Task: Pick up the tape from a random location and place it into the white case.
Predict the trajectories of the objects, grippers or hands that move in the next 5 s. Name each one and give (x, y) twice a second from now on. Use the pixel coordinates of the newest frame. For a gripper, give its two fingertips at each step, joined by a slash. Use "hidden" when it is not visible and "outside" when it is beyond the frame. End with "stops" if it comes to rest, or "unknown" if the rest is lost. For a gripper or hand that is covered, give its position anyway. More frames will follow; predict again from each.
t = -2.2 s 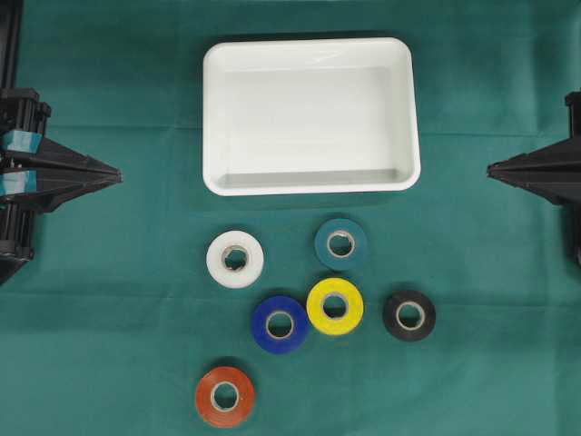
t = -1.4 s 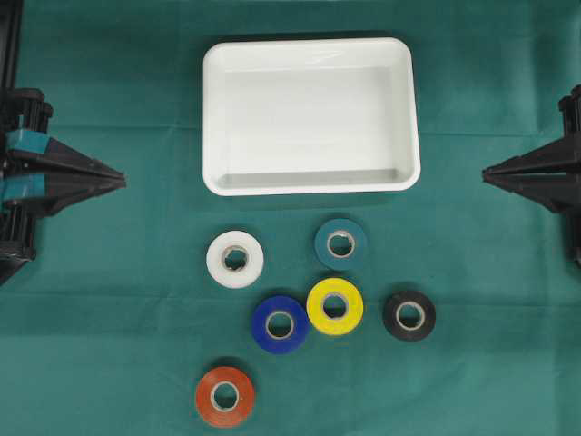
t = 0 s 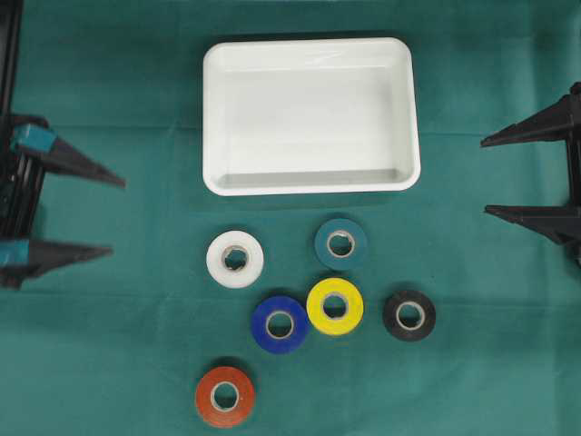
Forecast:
robot's left gripper: (128, 175)/(110, 259) (116, 243)/(78, 327) (140, 260)/(102, 344) (212, 304)/(174, 388) (237, 317)/(199, 400) (248, 335)/(211, 414) (238, 331)/(202, 407) (237, 331)/(201, 405) (237, 331)/(201, 405) (240, 332)/(204, 406) (246, 335)/(216, 400)

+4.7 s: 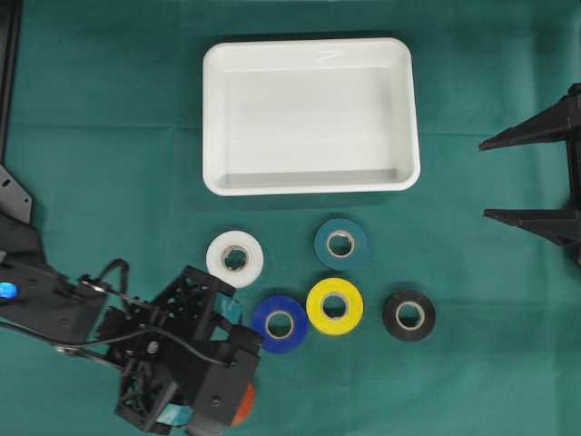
red tape roll: (224, 397) (224, 397) (224, 397) (224, 397) (223, 397) (221, 396) (217, 400) (210, 406) stops
robot's left gripper: (242, 332)/(208, 402) (250, 337)/(220, 400) (251, 347)/(221, 406) (249, 347)/(221, 403) (240, 369)/(233, 383) (240, 370)/(234, 382) (235, 374)/(228, 388) (234, 380)/(227, 396) (230, 381)/(222, 397) stops
robot's right gripper: (494, 221)/(484, 139) (490, 222)/(481, 141) (485, 224)/(476, 143) stops

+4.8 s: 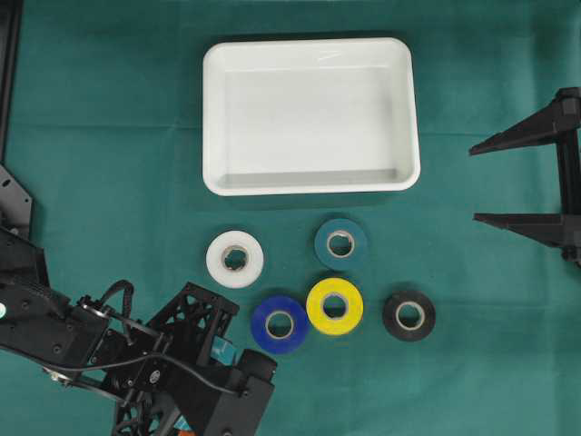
red tape roll: (205, 411) (210, 405) (233, 352) (245, 245) (238, 130) (247, 108) (311, 95) (320, 98) (318, 100) (315, 102) (312, 105)
robot's left gripper: (229, 381)/(222, 397) (229, 381)/(222, 397) (249, 336)/(243, 352) (264, 200)/(264, 216) (234, 103)/(239, 117) (238, 80)/(243, 93) (309, 64)/(314, 78) (317, 67)/(321, 81) (313, 72)/(317, 85) (313, 72)/(317, 85) (309, 75)/(313, 89)

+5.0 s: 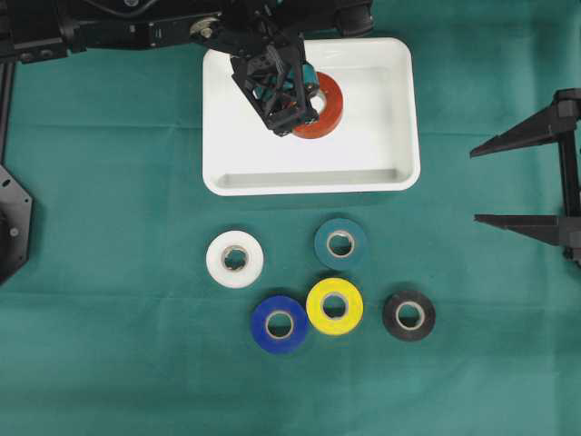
red tape roll: (312, 105) (304, 113) (298, 120) (297, 128) (298, 132) (298, 133) (298, 133) hidden (298, 133) stops
robot's left gripper: (309, 76)/(313, 89) (295, 85)/(299, 97) (294, 95)/(298, 106) (293, 100)/(298, 111) (287, 82)/(306, 131) (287, 67)/(307, 119) (292, 70)/(311, 126) (322, 160)/(326, 223) (290, 157)/(292, 225) (213, 142)/(212, 217) (144, 142)/(141, 216)

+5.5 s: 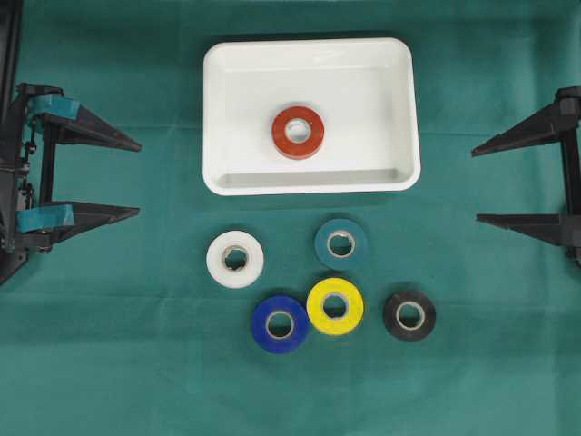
robot's right gripper: (483, 225)/(475, 146) (506, 293)/(481, 212) (505, 293)/(480, 213) (458, 306)/(434, 226) (381, 326)/(360, 246) (312, 358)/(291, 278) (303, 366)/(282, 286) (299, 366)/(282, 292) (301, 371)/(286, 299) stops

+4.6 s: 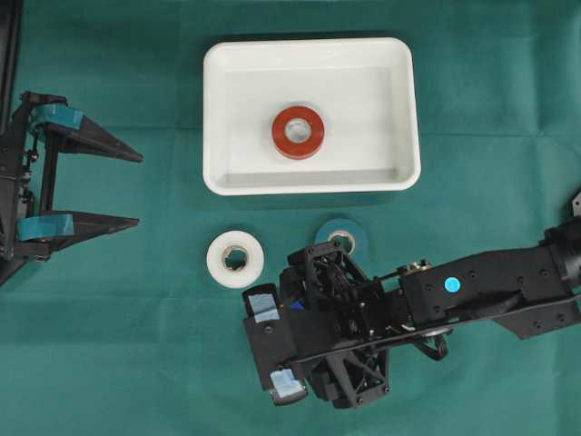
blue tape roll: (280, 324) (280, 324) (280, 324) (280, 324) (280, 324) (280, 324) (280, 323) (284, 319) (292, 313) (300, 308) (310, 301)
robot's right gripper: (301, 372)/(286, 300) (301, 373)/(286, 301) (299, 374)/(285, 303) (296, 382)/(285, 316) (290, 383)/(280, 322) (288, 383)/(278, 323) (287, 380)/(278, 323) (284, 360)/(280, 335) (288, 357)/(284, 334) (300, 352)/(296, 325) (320, 343)/(315, 313)

